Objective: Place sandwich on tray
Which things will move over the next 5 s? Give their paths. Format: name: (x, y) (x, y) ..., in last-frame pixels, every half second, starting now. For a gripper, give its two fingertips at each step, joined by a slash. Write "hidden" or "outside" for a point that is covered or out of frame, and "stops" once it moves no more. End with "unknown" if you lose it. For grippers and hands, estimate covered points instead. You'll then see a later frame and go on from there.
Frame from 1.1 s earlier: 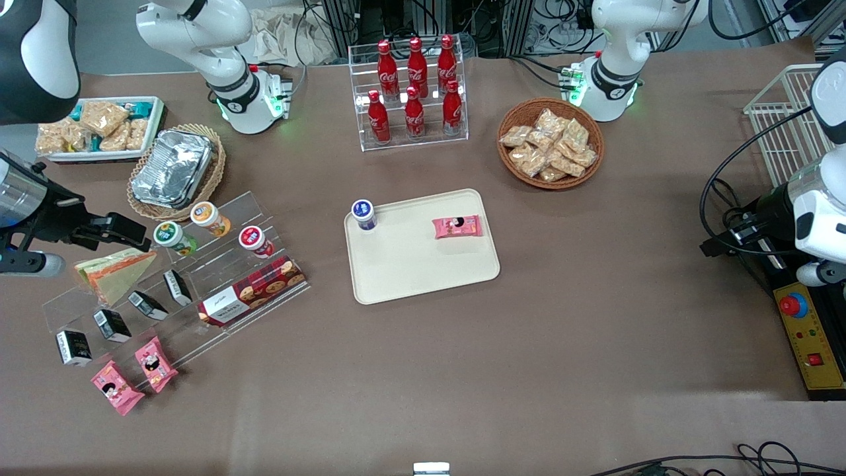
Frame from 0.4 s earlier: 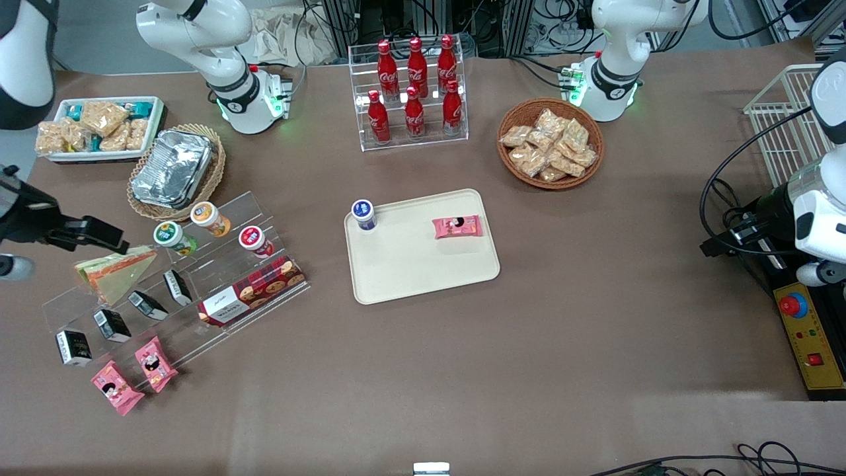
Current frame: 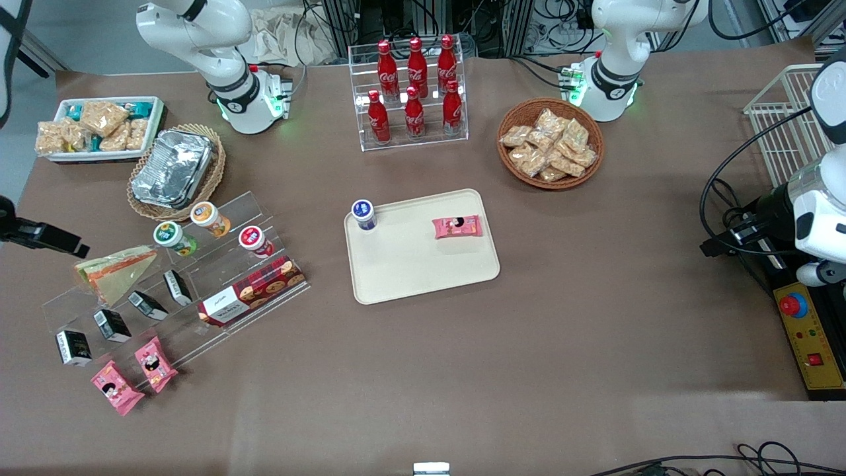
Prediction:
wrapped triangular sandwich: (115, 271) (115, 271) (115, 271) (115, 271) (117, 271) (125, 270) (165, 262) (210, 254) (279, 249) (368, 253) (396, 261)
gripper: (43, 243)/(87, 252) (40, 245)/(71, 269) (55, 249)/(73, 280) (80, 257)/(97, 286) (94, 269)/(112, 297) (108, 278)/(117, 291) (96, 275)/(100, 282) (132, 269)/(136, 277) (271, 257)/(275, 267) (351, 259)/(353, 268) (382, 259)/(384, 268)

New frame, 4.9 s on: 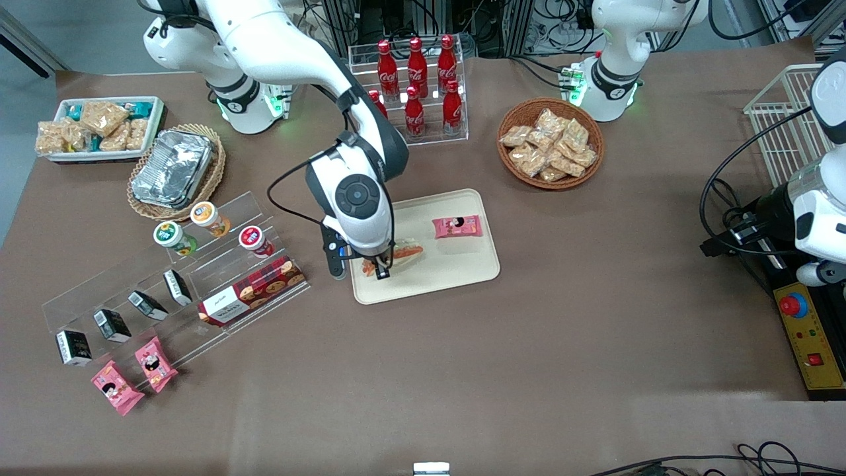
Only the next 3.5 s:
wrapped triangular sandwich: (394, 258) (407, 272) (419, 272) stops
gripper: (380, 258)/(382, 266) (395, 271)/(396, 279) (410, 270)/(412, 278) (409, 259)/(415, 287) (404, 256)/(412, 288) (377, 238)/(398, 268) (259, 238)/(299, 253) (132, 252)/(178, 257)

